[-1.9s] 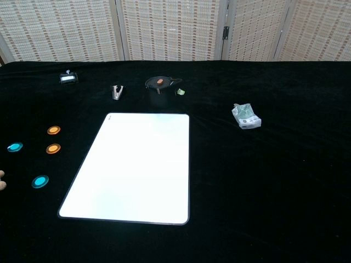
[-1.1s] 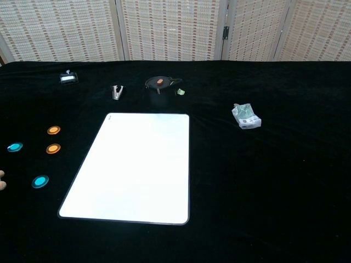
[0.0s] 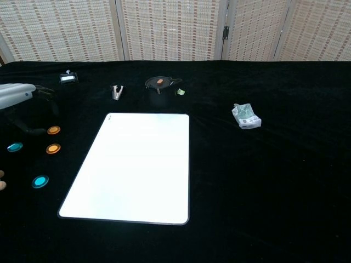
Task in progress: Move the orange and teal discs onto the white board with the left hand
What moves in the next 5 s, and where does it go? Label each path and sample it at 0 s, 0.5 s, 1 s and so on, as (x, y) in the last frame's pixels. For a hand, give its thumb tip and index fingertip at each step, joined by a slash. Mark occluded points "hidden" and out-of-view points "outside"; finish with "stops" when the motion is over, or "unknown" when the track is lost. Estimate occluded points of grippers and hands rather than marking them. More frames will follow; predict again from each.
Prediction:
orange disc: (54, 130) (54, 130) (54, 130) (53, 130) (72, 123) (106, 128) (118, 134) stops
silver and black robot hand: (45, 130)/(56, 114) (52, 134)/(62, 121) (51, 135)/(60, 124) (50, 135)/(57, 126) (68, 128)/(76, 119) (103, 134)/(111, 124) (98, 130)/(107, 120) (69, 142)/(81, 131) (56, 152)/(66, 142) (51, 155)/(62, 143) (50, 155)/(60, 144)

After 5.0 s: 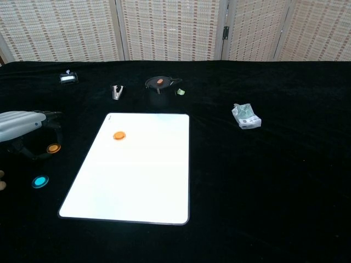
orange disc: (54, 148) (65, 142) (111, 129) (135, 132) (139, 138) stops
silver and black robot hand: (50, 155)/(60, 144) (62, 149)/(71, 138) (109, 135)/(119, 126) (132, 139)/(141, 130) (135, 141)/(145, 133) (109, 120)/(123, 108) (43, 131)/(54, 120) (18, 148)/(29, 135) (13, 151)/(23, 141) (14, 153)/(24, 142) (16, 151)/(25, 140)

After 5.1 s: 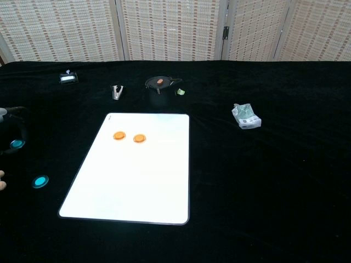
teal disc: (18, 144) (60, 139) (93, 156) (104, 163) stops
teal disc: (40, 181) (40, 181) (40, 181) (40, 181) (40, 181) (40, 181) (40, 181) (41, 181) (53, 171) (103, 148) (125, 163)
silver and black robot hand: (16, 150)/(25, 140) (58, 146)/(69, 136) (90, 163)/(103, 153) (89, 166)/(104, 153) (64, 169)/(81, 152) (41, 183)/(58, 165) (34, 189)/(50, 173) (35, 188)/(48, 175) (47, 178)/(60, 165) (98, 156)/(110, 144) (120, 170)/(132, 159)

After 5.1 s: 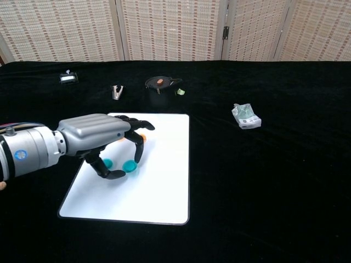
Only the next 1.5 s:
silver and black robot hand: (124, 173)/(137, 162) (126, 172)/(137, 162) (116, 146)/(139, 120) (23, 97)/(39, 65)

